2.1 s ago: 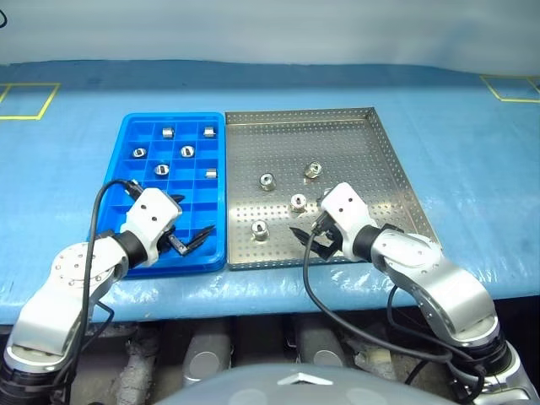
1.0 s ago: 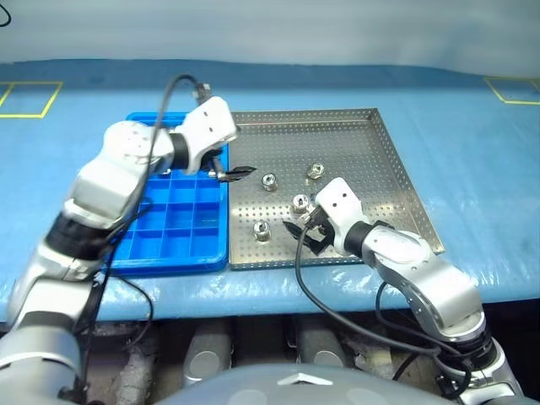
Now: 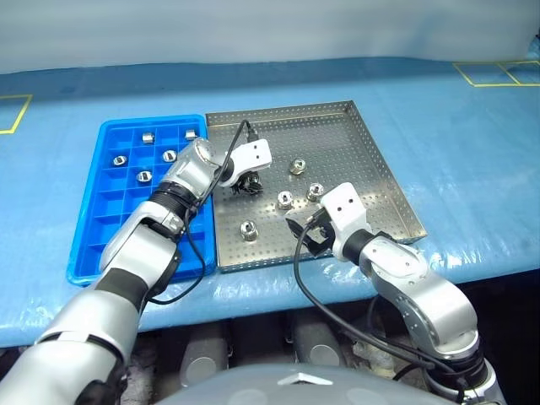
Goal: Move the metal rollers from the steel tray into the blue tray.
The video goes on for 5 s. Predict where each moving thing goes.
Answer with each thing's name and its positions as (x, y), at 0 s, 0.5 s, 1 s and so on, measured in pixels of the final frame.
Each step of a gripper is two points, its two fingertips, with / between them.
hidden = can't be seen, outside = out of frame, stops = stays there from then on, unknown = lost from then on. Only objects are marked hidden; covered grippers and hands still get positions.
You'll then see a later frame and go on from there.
metal roller: (252, 180) (225, 130) hidden hidden hidden hidden (118, 201) (121, 199) (141, 189) (145, 187) (137, 192)
metal roller: (248, 230) (251, 230) (260, 228) (262, 228) (260, 229) (254, 230) (255, 220) (262, 201) hidden hidden hidden
metal roller: (285, 199) (288, 201) hidden hidden hidden (291, 201) (287, 200) (290, 201) (305, 204) (310, 204) hidden
metal roller: (315, 192) hidden (332, 198) (332, 198) (328, 196) (321, 194) (318, 193) (320, 194) (336, 199) (339, 200) (333, 198)
metal roller: hidden hidden (349, 208) (353, 210) (352, 209) hidden hidden hidden (363, 214) (359, 212) (353, 210)
metal roller: (298, 166) (301, 167) (312, 170) (316, 171) (312, 170) (305, 168) (301, 167) (304, 168) (321, 172) (324, 172) (317, 171)
left gripper: (256, 175)/(262, 187) (230, 123)/(241, 132) (141, 166)/(157, 167) (137, 165)/(170, 169) (192, 157)/(224, 177) (251, 197)/(259, 230) (258, 211)/(261, 235) (249, 196)/(255, 209) (163, 207)/(180, 210) (151, 194)/(175, 197) (198, 152)/(230, 165)
right gripper: (286, 218)/(316, 197) (272, 213)/(305, 191) (240, 217)/(268, 186) (236, 218)/(262, 185) (258, 221)/(285, 192) (279, 228)/(307, 203) (275, 226)/(305, 202) (262, 224)/(291, 199) (218, 235)/(239, 198) (210, 237)/(230, 199) (236, 229)/(260, 198)

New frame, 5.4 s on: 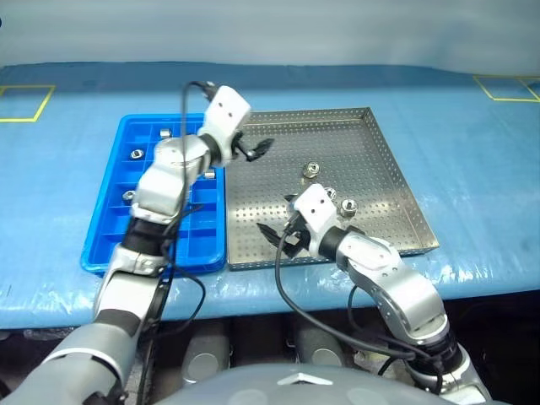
metal roller: (130, 196) (102, 212) (98, 215) (116, 202) (144, 189) (157, 183) (153, 184) (143, 189) (134, 194) stops
metal roller: hidden (127, 240) (123, 242) hidden (171, 213) (172, 212) (169, 214) (161, 219) (153, 223) stops
metal roller: hidden (277, 200) (276, 202) (221, 166) (164, 211) (136, 231) (131, 236) (121, 245) (115, 251) stops
metal roller: (328, 196) (304, 190) (301, 189) (317, 192) (339, 201) (349, 205) (350, 206) hidden (332, 198) (332, 198) (315, 210)
metal roller: (348, 208) hidden hidden (337, 203) (359, 214) (370, 220) (371, 220) hidden (352, 212) (352, 212) (329, 219)
metal roller: (311, 170) (287, 165) (283, 165) (300, 168) (324, 173) (335, 177) (337, 177) hidden (315, 170) stops
left gripper: (236, 119)/(274, 139) (283, 186)/(297, 209) (279, 195)/(288, 208) (219, 159)/(234, 166) (158, 205)/(176, 208) (121, 220)/(151, 221) (150, 198)/(192, 206) (222, 184)/(258, 206) (270, 209)/(299, 241) (273, 213)/(300, 244) (267, 213)/(296, 242)
right gripper: (256, 223)/(284, 197) (278, 219)/(310, 200) (277, 218)/(307, 197) (250, 215)/(278, 191) (219, 236)/(239, 202) (207, 244)/(225, 207) (238, 219)/(263, 191) (293, 191)/(327, 176) (324, 208)/(360, 199) (336, 210)/(354, 204) (320, 224)/(332, 212)

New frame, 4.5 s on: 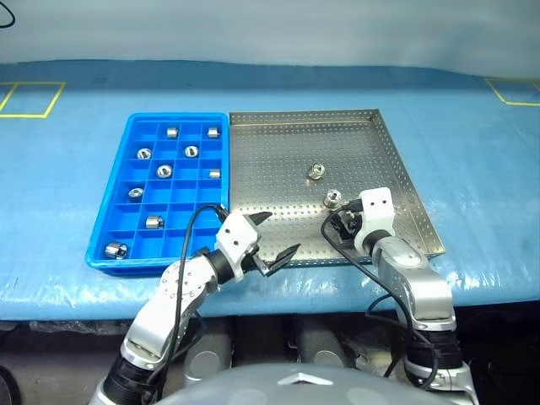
metal roller: (332, 198) (315, 210) (284, 185) (252, 170) (242, 173) (236, 176) (231, 181) (226, 186) (201, 170) (178, 186) (181, 189)
metal roller: (352, 212) (329, 219) (297, 195) (267, 182) (259, 185) (254, 188) (249, 193) (244, 197) (269, 167) (266, 186) (269, 184)
left gripper: (273, 213)/(300, 244) (267, 213)/(296, 242) (234, 208)/(267, 232) (204, 187)/(229, 192) (212, 178)/(219, 167) (218, 182)/(223, 168) (222, 182)/(224, 169) (226, 183)/(225, 170) (201, 168)/(197, 155) (176, 181)/(191, 176) (175, 186)/(191, 183)
right gripper: (336, 210)/(354, 204) (320, 224)/(332, 212) (287, 201)/(301, 189) (252, 186)/(268, 174) (243, 190)/(261, 176) (237, 194)/(255, 179) (232, 198)/(249, 184) (228, 202)/(243, 189) (251, 165)/(262, 161) (251, 189)/(267, 178) (255, 188)/(271, 176)

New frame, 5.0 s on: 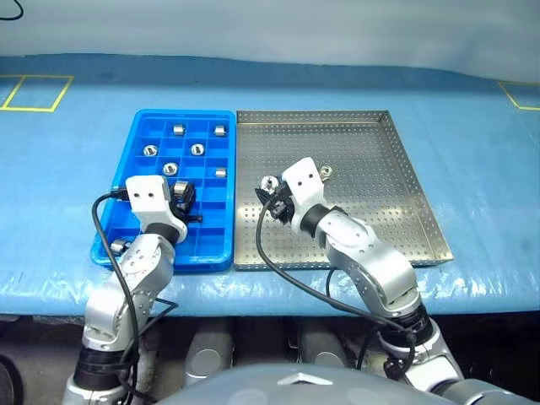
metal roller: hidden (135, 193) (138, 191) (143, 190) (147, 187) (147, 187) (147, 187) (136, 193) (136, 193) (134, 194) (149, 186)
metal roller: hidden hidden hidden hidden (164, 218) (164, 218) (164, 218) (154, 223) (154, 223) (153, 224) (166, 216)
metal roller: (181, 189) (181, 185) (186, 188) (188, 189) (192, 190) (192, 190) (192, 190) (181, 193) (182, 193) (180, 193) (194, 189)
metal roller: (269, 184) (268, 186) (252, 192) (227, 201) (202, 209) (214, 213) (216, 218) (210, 216) (213, 219) (211, 219) (221, 213)
metal roller: (324, 173) (319, 172) (321, 172) (325, 173) (328, 174) (328, 174) (328, 174) hidden (318, 171) (305, 157) (207, 173)
left gripper: (175, 186)/(191, 183) (174, 181)/(191, 180) (174, 190)/(197, 195) (172, 202)/(203, 217) (176, 215)/(216, 239) (185, 216)/(224, 239) (192, 213)/(229, 239) (217, 206)/(250, 231) (219, 208)/(251, 232) (215, 208)/(249, 230) (167, 224)/(208, 242)
right gripper: (255, 188)/(271, 176) (253, 190)/(270, 178) (239, 197)/(255, 185) (216, 208)/(230, 194) (194, 218)/(208, 202) (198, 219)/(220, 201) (214, 192)/(240, 172) (307, 143)/(353, 141) (307, 159)/(331, 161) (293, 149)/(314, 149) (196, 175)/(210, 165)

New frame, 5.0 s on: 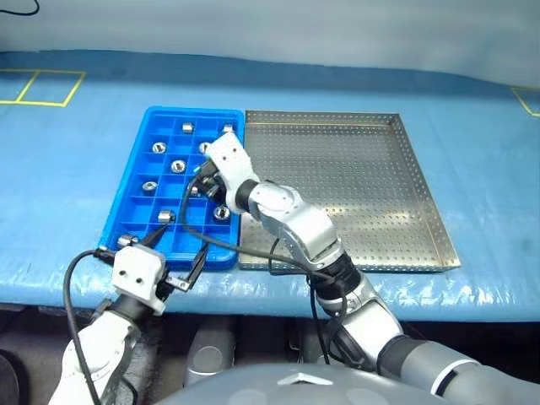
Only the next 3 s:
metal roller: (149, 186) (159, 181) (159, 181) (148, 187) (134, 194) stops
metal roller: (127, 242) (137, 235) (137, 235) hidden (114, 252) stops
metal roller: (194, 189) (203, 186) (203, 186) (193, 190) (180, 193) stops
metal roller: (221, 213) hidden hidden (219, 215) (208, 219) stops
metal roller: (207, 173) (197, 232) (197, 233) (189, 240) (179, 249) stops
left gripper: (167, 224)/(208, 242) (160, 244)/(204, 261) (174, 230)/(220, 246) (169, 179)/(213, 199) (165, 186)/(204, 203) stops
right gripper: (196, 175)/(210, 165) (186, 231)/(202, 223) (179, 234)/(207, 213) (248, 183)/(280, 159) (281, 208)/(314, 185) (275, 208)/(308, 186) (272, 208)/(305, 185)

